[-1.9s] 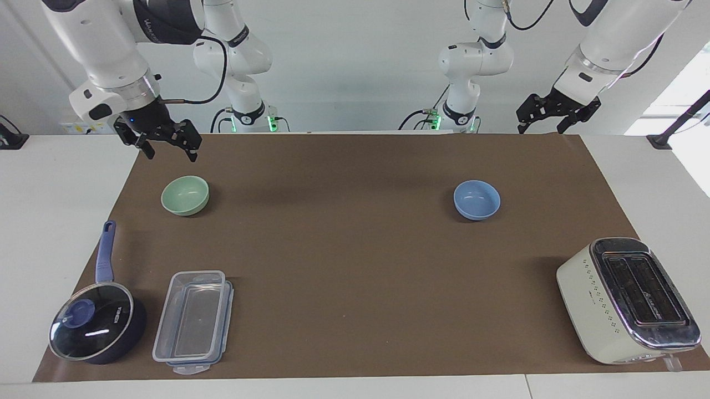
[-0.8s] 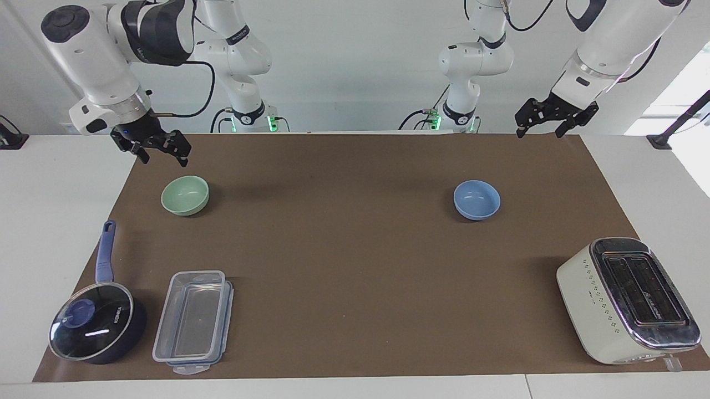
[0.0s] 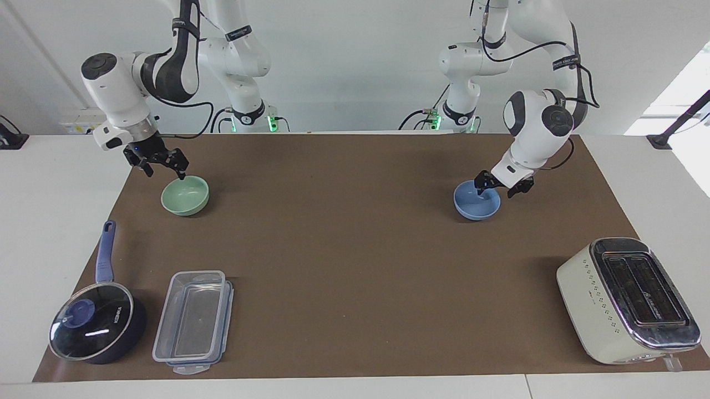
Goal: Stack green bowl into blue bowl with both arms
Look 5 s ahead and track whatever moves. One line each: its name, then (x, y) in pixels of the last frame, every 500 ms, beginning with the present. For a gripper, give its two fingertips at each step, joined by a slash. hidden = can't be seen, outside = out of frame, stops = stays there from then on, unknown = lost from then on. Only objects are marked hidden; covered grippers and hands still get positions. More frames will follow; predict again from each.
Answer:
green bowl: (185, 195) (185, 195) (185, 195) (185, 194) (184, 188) (210, 181) (261, 178) (312, 182) (344, 188) (357, 192) (359, 193)
blue bowl: (477, 199) (477, 199) (468, 195) (440, 197) (382, 200) (358, 201) stops
robot's left gripper: (480, 193)/(508, 195) (481, 195)/(501, 197) (492, 198)/(493, 198) (447, 194)/(448, 194) (378, 195)/(380, 195) (378, 197)/(394, 197) (470, 174)/(501, 173) (528, 146)/(562, 145) (532, 137)/(568, 136) (538, 136)/(574, 134) (539, 137)/(575, 136)
robot's right gripper: (152, 176)/(182, 178) (151, 190)/(180, 191) (152, 194)/(181, 194) (165, 196)/(172, 197) (156, 193)/(158, 193) (188, 182)/(190, 182) (233, 180)/(234, 180) (292, 186)/(293, 185) (324, 193)/(325, 192) (334, 197)/(336, 197) (337, 198)/(338, 198)

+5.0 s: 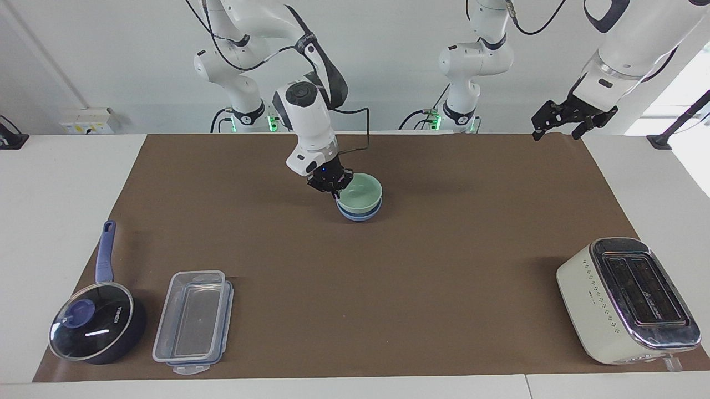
robot's right gripper: (336, 198)/(338, 198) (336, 198)/(337, 198) (343, 197)/(345, 197) (341, 197)/(343, 197) (341, 197)/(342, 197) (339, 198)/(341, 197) (337, 198)/(344, 197) (289, 190)/(320, 188) (215, 182)/(247, 185) (180, 169)/(217, 174) (160, 157)/(198, 162)

